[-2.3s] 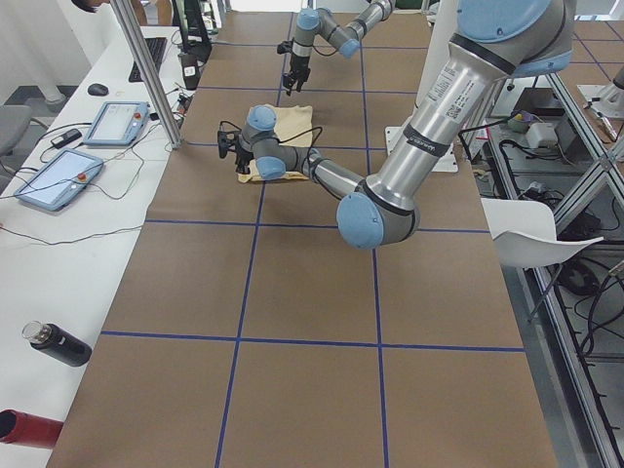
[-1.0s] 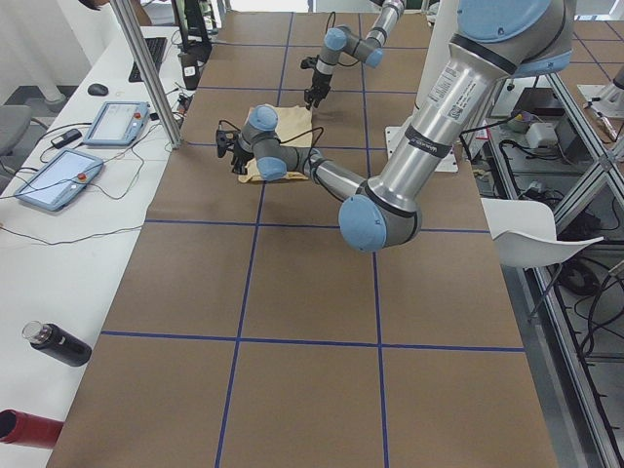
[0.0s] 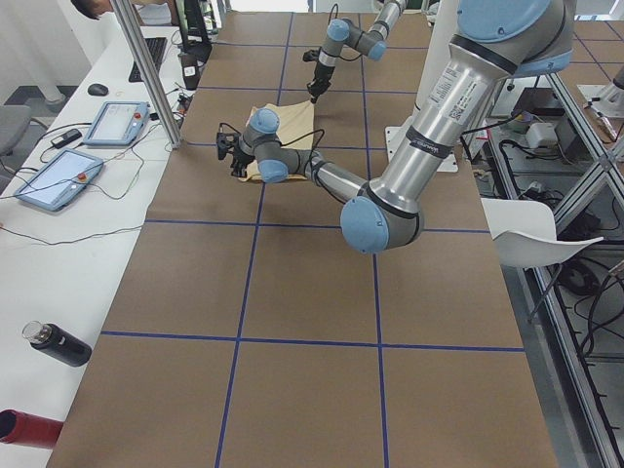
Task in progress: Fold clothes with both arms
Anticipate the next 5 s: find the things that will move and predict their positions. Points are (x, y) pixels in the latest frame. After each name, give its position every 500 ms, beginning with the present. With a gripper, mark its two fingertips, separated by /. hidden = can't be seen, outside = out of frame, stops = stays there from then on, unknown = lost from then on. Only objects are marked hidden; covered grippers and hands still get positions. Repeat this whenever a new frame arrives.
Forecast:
pale yellow shirt: (281, 141) (310, 131) (330, 124) (332, 125) (332, 125) (332, 125) (332, 125) (331, 126) (326, 130) (319, 137) (311, 145)
robot's left gripper: (234, 175)/(233, 168) (235, 169)/(234, 161) (244, 162)/(243, 155) (271, 159)/(270, 149) (320, 161)/(318, 151) (333, 163)/(330, 154) (331, 166)/(329, 157) (328, 164)/(327, 160) (308, 162)/(308, 162) (260, 166)/(260, 166) (237, 169)/(237, 160)
robot's right gripper: (313, 103)/(313, 103) (348, 101)/(348, 101) (391, 110)/(393, 108) (377, 104)/(386, 99) (331, 92)/(344, 90) (313, 94)/(327, 92) (312, 95)/(326, 93) (313, 97)/(326, 94) (313, 97)/(326, 95) (314, 99)/(327, 97) (322, 112)/(335, 109)

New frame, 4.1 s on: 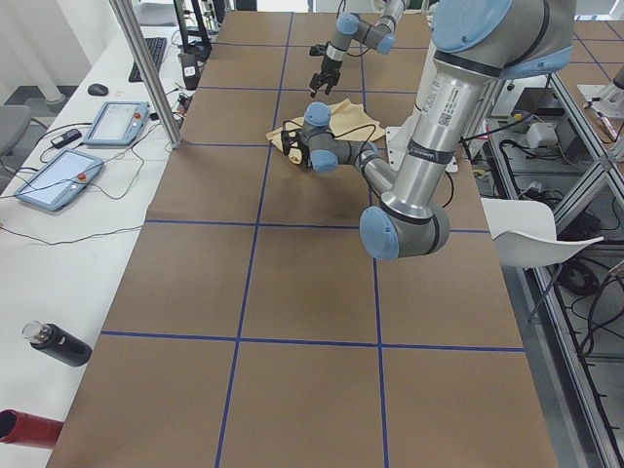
pale yellow shirt: (326, 131) (318, 138) (310, 146) (304, 151) stops
robot's left gripper: (302, 163)/(302, 162) (254, 166)/(254, 166) (236, 169)/(237, 160) (241, 169)/(242, 159) (243, 168)/(244, 159) (243, 168)/(244, 158) (244, 168)/(244, 158) (244, 167)/(244, 157) (252, 163)/(252, 153) (299, 157)/(297, 148) (344, 160)/(336, 143)
robot's right gripper: (313, 98)/(326, 95) (314, 100)/(327, 98) (325, 115)/(338, 112) (335, 126)/(352, 126) (334, 133)/(352, 134) (338, 137)/(356, 137) (340, 138)/(356, 138) (346, 138)/(348, 138) (348, 131)/(349, 131) stops

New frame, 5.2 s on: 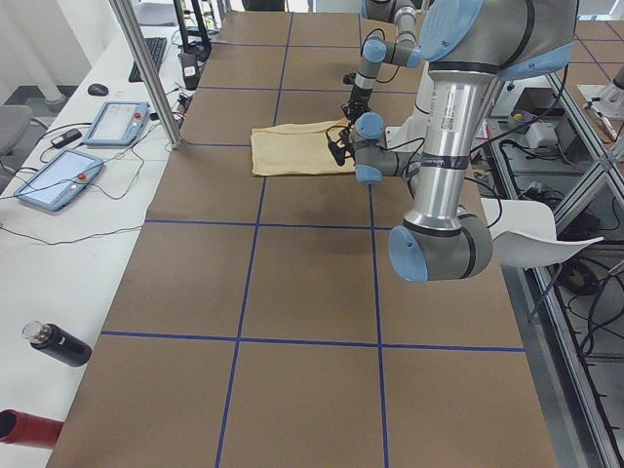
robot's left gripper: (353, 163)/(342, 143) (360, 168)/(349, 153) (360, 171)/(350, 157) (359, 171)/(351, 161) (360, 171)/(355, 165) (360, 171)/(356, 165) (359, 166)/(359, 166) (367, 152)/(367, 152) (353, 139)/(353, 139) (305, 144)/(305, 144) (281, 154)/(281, 153)
robot's right gripper: (350, 128)/(351, 128) (350, 128)/(351, 128) (350, 128)/(351, 128) (351, 127)/(351, 127) (350, 127)/(351, 127) (350, 127)/(351, 127) (350, 126)/(351, 126) (353, 118)/(354, 118) (339, 106)/(340, 106) (301, 107)/(302, 107) (280, 119)/(281, 119)

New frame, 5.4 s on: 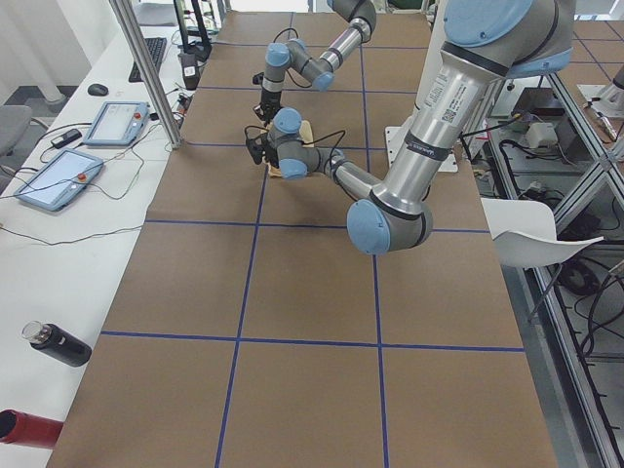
robot's left gripper: (268, 161)/(267, 160) (251, 174)/(247, 164) (240, 177)/(237, 164) (223, 209)/(226, 195) (215, 258)/(225, 243) (213, 291)/(226, 275) (219, 316)/(235, 289) (247, 325)/(262, 293) (257, 313)/(272, 281) (257, 301)/(272, 270) (256, 301)/(272, 270)
robot's right gripper: (267, 127)/(268, 126) (239, 120)/(251, 117) (227, 89)/(244, 85) (243, 47)/(253, 41) (267, 12)/(272, 5) outside outside (291, 8)/(293, 0) stops

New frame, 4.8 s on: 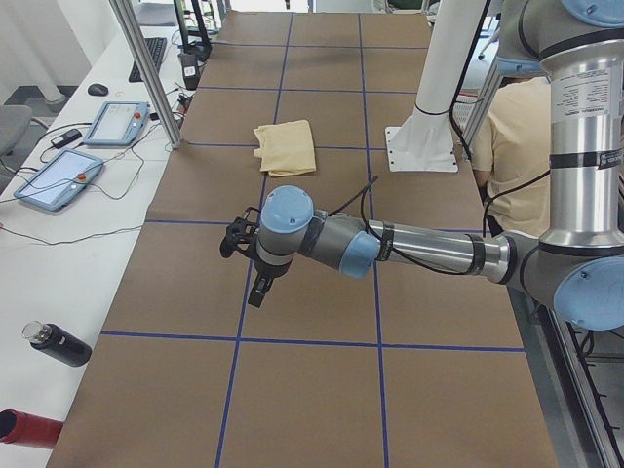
robot's left gripper: (257, 300)/(272, 269) (255, 299)/(271, 268) (252, 294)/(269, 264) (252, 292)/(269, 262) stops

